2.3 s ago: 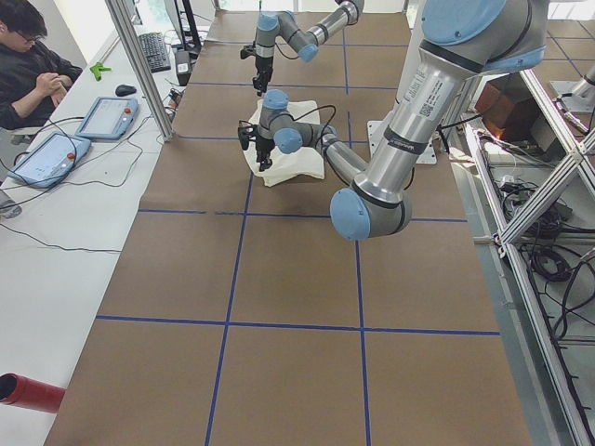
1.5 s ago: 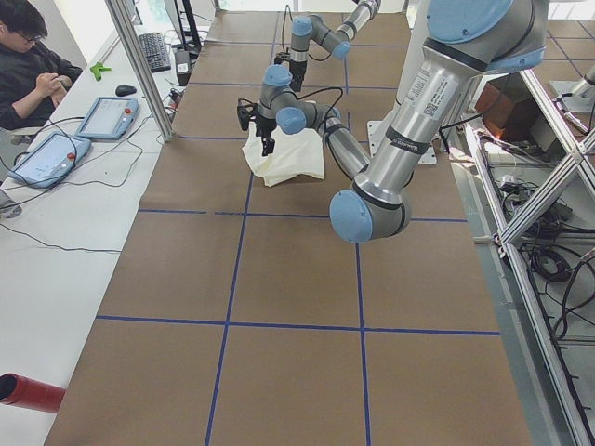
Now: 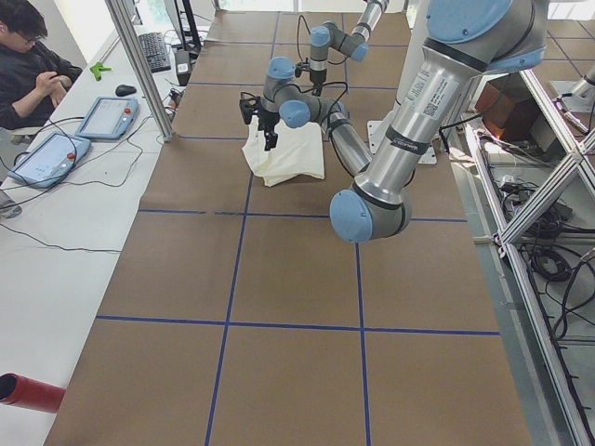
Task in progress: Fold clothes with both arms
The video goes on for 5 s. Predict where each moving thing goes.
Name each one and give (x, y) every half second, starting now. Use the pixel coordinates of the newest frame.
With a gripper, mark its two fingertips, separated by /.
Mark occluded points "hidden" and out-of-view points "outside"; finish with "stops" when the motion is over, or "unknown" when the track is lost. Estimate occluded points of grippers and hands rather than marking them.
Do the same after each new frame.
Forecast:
cream shirt: (285, 142) (291, 139) (296, 135) (301, 132) (307, 129) (313, 127) stops
robot's left gripper: (266, 150)/(260, 132) (266, 150)/(260, 131) (266, 150)/(260, 131) (266, 150)/(260, 131) (268, 150)/(262, 132) (291, 154)/(283, 136) (329, 153)/(318, 139) (340, 161)/(329, 148) (338, 166)/(328, 155) stops
robot's right gripper: (316, 108)/(318, 101) (317, 105)/(317, 105) (323, 100)/(323, 99) (351, 94)/(351, 94) (369, 93)/(369, 90) (356, 92)/(357, 84) (335, 85)/(338, 78) (330, 84)/(333, 77) stops

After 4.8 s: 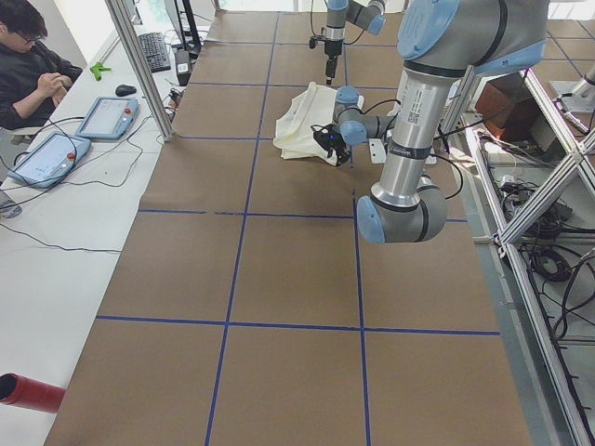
cream shirt: (313, 124) (312, 124) (311, 124) (305, 128) (298, 132) (290, 135) (282, 138) (278, 139) stops
robot's left gripper: (338, 166)/(329, 157) (335, 165)/(331, 160) (329, 161)/(329, 161) (298, 161)/(297, 161) (259, 158)/(259, 158) (236, 156)/(235, 156) (225, 155)/(225, 155) (220, 156)/(220, 155) (221, 162)/(218, 148) (235, 162)/(233, 144) (245, 163)/(244, 145)
robot's right gripper: (329, 86)/(332, 79) (329, 86)/(332, 79) (328, 86)/(332, 79) (327, 85)/(331, 79) (325, 86)/(329, 79) (324, 86)/(328, 79) (323, 87)/(327, 79) (321, 89)/(325, 82) (318, 97)/(322, 89) (318, 109)/(321, 99) (325, 122)/(324, 110)

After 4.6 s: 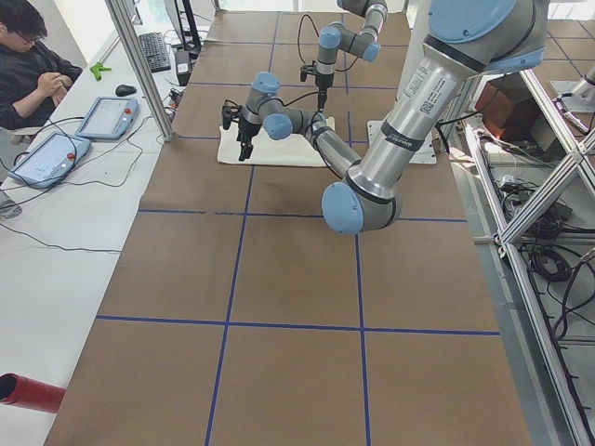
robot's left gripper: (240, 161)/(238, 143) (246, 164)/(245, 146) (248, 167)/(247, 149) (249, 167)/(247, 149) (251, 166)/(249, 148) (256, 167)/(253, 149) (257, 166)/(255, 148) (266, 168)/(263, 149) (308, 165)/(300, 147) (337, 163)/(326, 149) (336, 166)/(325, 152)
robot's right gripper: (319, 113)/(321, 102) (327, 124)/(325, 111) (330, 125)/(326, 112) (330, 127)/(326, 114) (328, 124)/(324, 110) (323, 119)/(320, 104) (323, 106)/(320, 92) (318, 105)/(314, 91) (318, 101)/(314, 88) stops

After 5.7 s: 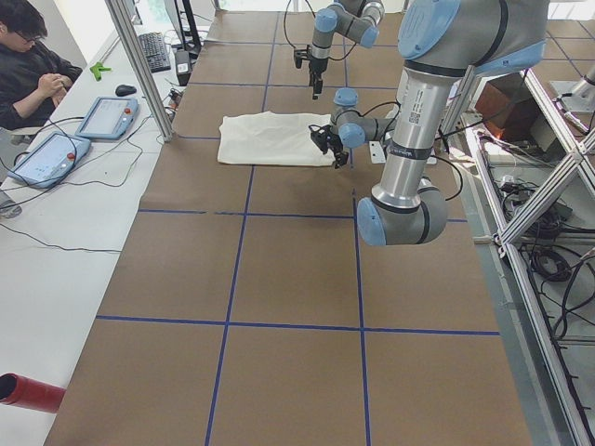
robot's left gripper: (336, 168)/(325, 155) (337, 169)/(327, 157) (334, 166)/(329, 160) (332, 163)/(331, 162) (334, 157)/(333, 157) stops
robot's right gripper: (314, 99)/(311, 87) (314, 99)/(310, 87) (313, 98)/(310, 86) (313, 98)/(310, 86) (315, 100)/(314, 88) (325, 111)/(329, 100) (327, 118)/(334, 108) (329, 121)/(336, 111) (329, 125)/(336, 114) stops

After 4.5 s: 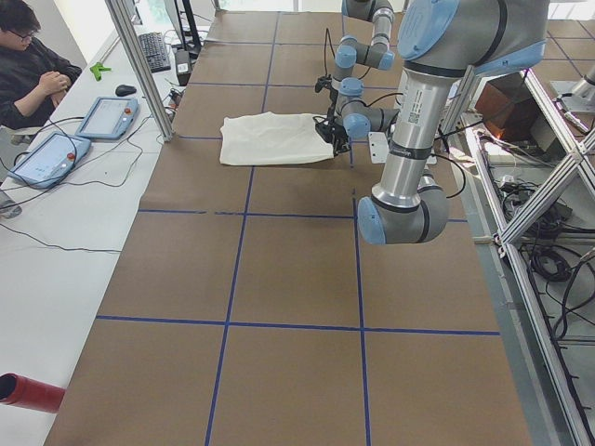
cream shirt: (278, 138) (278, 138) (278, 138) (279, 138) (279, 138) (279, 138) (286, 138) (294, 138) (292, 140) (291, 142) (285, 142)
robot's left gripper: (335, 156)/(334, 155) (334, 156)/(334, 156) (334, 156)/(334, 156) (334, 155)/(334, 155) (334, 155)/(334, 155) (334, 156)/(334, 155) (335, 154)/(335, 154) (355, 146)/(355, 145) (360, 141)/(360, 140) (332, 133)/(332, 133) (288, 134)/(288, 133)
robot's right gripper: (331, 126)/(338, 115) (331, 127)/(338, 116) (331, 127)/(338, 116) (331, 127)/(337, 118) (333, 126)/(335, 122) (333, 124)/(333, 124) (333, 121)/(333, 121) (345, 112)/(345, 112) (347, 110)/(348, 110) (319, 105)/(319, 105) (282, 112)/(282, 112)

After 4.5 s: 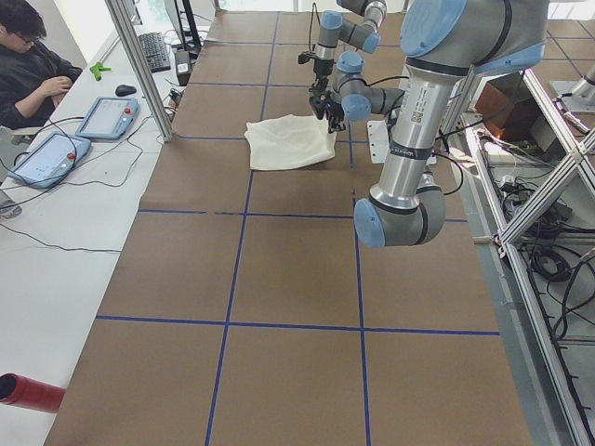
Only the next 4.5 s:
cream shirt: (291, 142) (285, 142) (278, 142) (273, 142) stops
robot's left gripper: (332, 133)/(332, 133) (288, 134)/(288, 133) (261, 148)/(261, 148) (254, 153)/(254, 153) (241, 161)/(236, 148) (246, 161)/(242, 141) (273, 159)/(269, 139) (276, 160)/(273, 140) (279, 159)/(276, 140) (284, 160)/(282, 141)
robot's right gripper: (319, 105)/(319, 105) (282, 112)/(282, 112) (261, 124)/(262, 124) (257, 123)/(258, 122) (244, 110)/(255, 106) (242, 105)/(254, 100) (242, 102)/(253, 96) (241, 96)/(253, 90) (241, 94)/(252, 88) (240, 92)/(251, 86)

